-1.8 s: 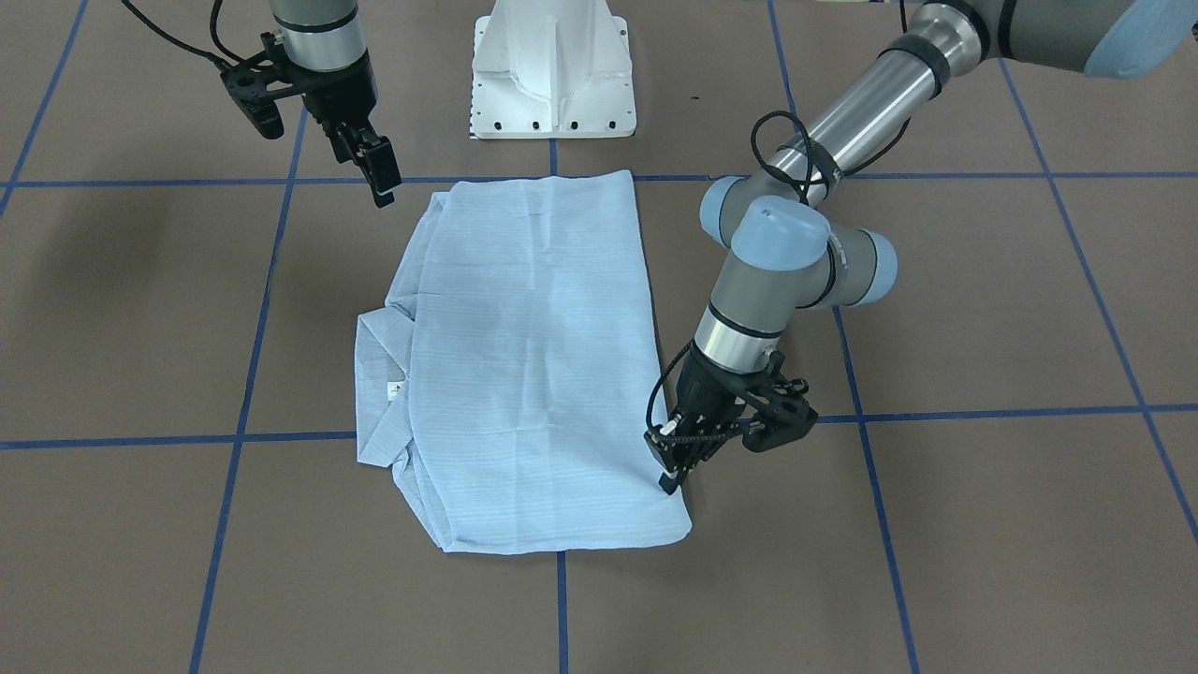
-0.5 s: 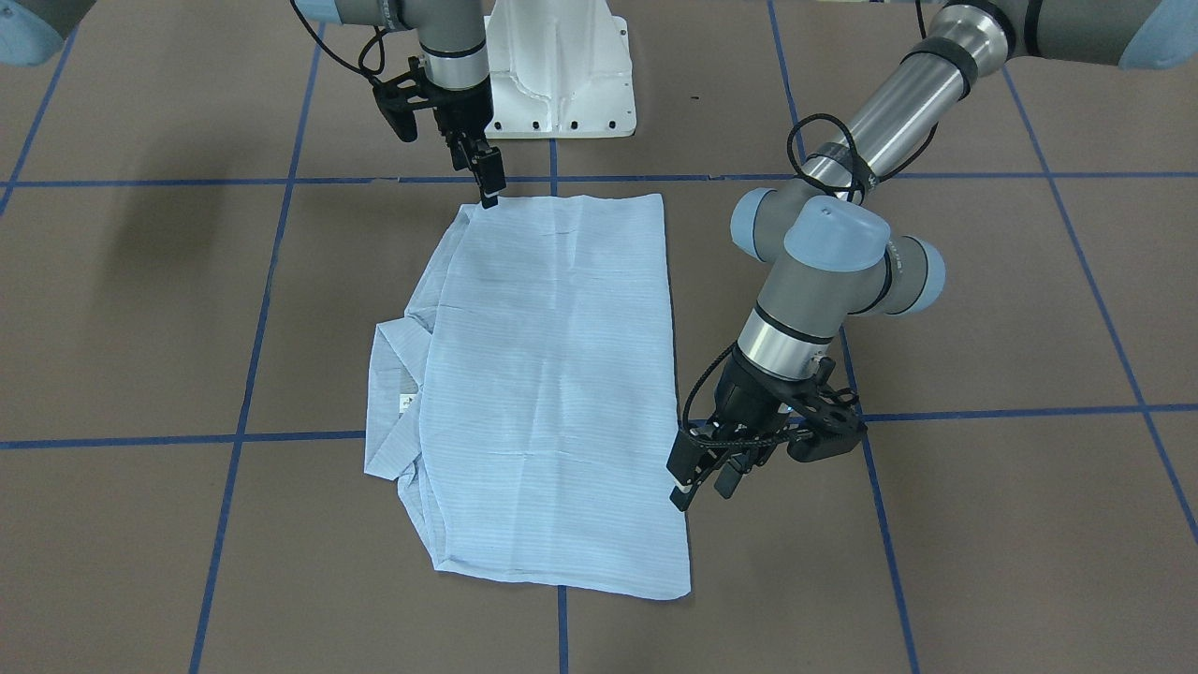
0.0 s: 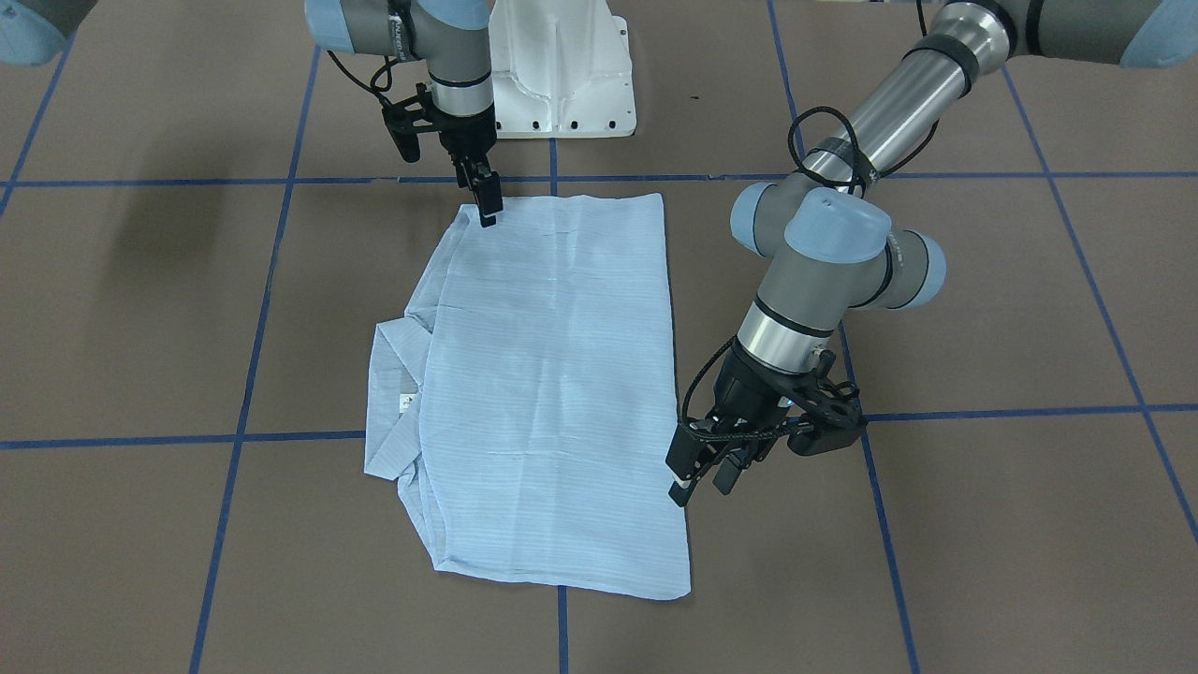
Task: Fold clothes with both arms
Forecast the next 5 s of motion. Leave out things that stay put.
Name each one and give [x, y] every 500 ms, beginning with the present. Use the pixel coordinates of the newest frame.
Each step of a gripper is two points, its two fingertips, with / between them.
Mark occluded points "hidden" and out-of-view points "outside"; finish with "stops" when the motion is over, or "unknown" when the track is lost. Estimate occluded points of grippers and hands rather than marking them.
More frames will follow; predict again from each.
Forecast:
robot's left gripper: [719, 490]/[678, 500] [718, 486]/[677, 497] [728, 478]/[687, 488] [736, 472]/[696, 481] [731, 427]/[692, 434] [694, 280]/[656, 286] [675, 214]/[639, 226] [662, 199]/[631, 211] [651, 201]/[635, 208] [637, 200]/[637, 200] [623, 157]/[623, 157]
robot's right gripper: [488, 225]/[467, 189] [486, 228]/[468, 195] [486, 228]/[469, 200] [482, 220]/[481, 219] [483, 216]/[483, 216] [475, 212]/[475, 211] [473, 208]/[473, 208] [473, 207]/[473, 207] [472, 207]/[472, 207] [472, 204]/[472, 204] [461, 164]/[461, 163]

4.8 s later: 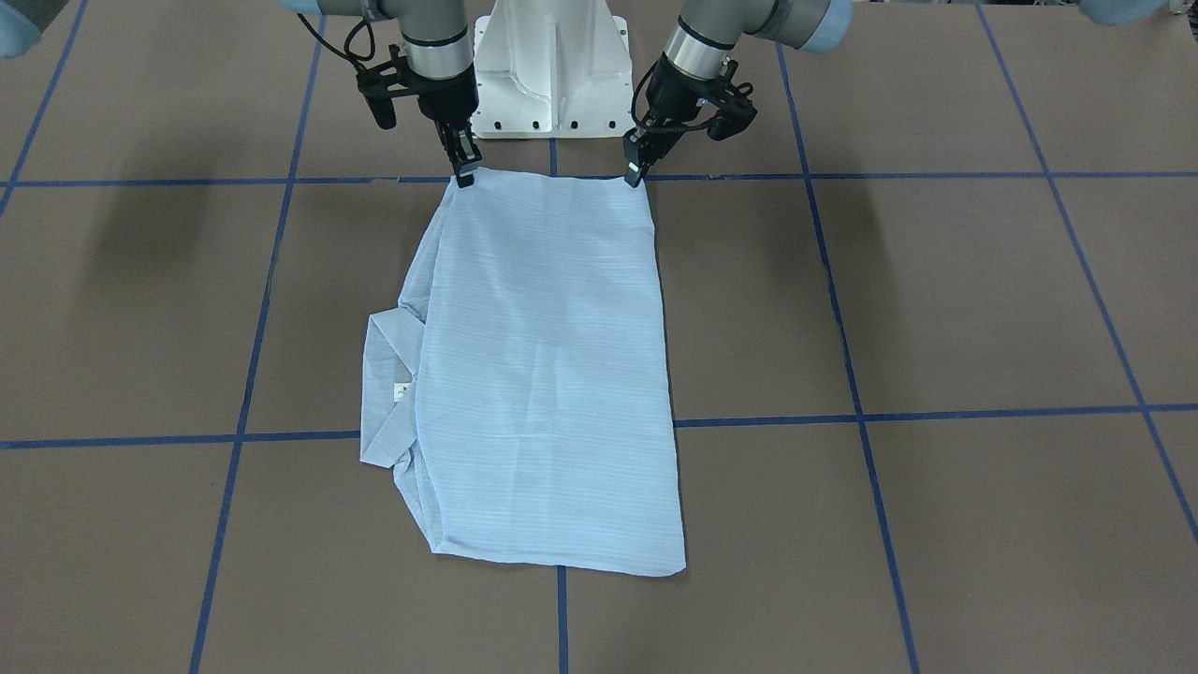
light blue shirt: [535, 378] [532, 388] [528, 398] [525, 412] [524, 426] [524, 434] stops
robot's left gripper: [630, 183]/[630, 183] [618, 141]/[618, 142] [617, 235]/[617, 235] [627, 340]/[626, 341] [631, 458]/[631, 459] [658, 505]/[656, 506] [695, 522]/[653, 541] [734, 511]/[681, 522] [860, 451]/[802, 439] [1023, 381]/[958, 354] outside/[1128, 320]
robot's right gripper: [465, 183]/[465, 183] [452, 168]/[452, 168] [425, 237]/[425, 236] [439, 348]/[439, 348] [441, 448]/[441, 447] [436, 486]/[435, 484] [441, 542]/[415, 495] [363, 553]/[316, 503] [178, 518]/[110, 492] outside outside

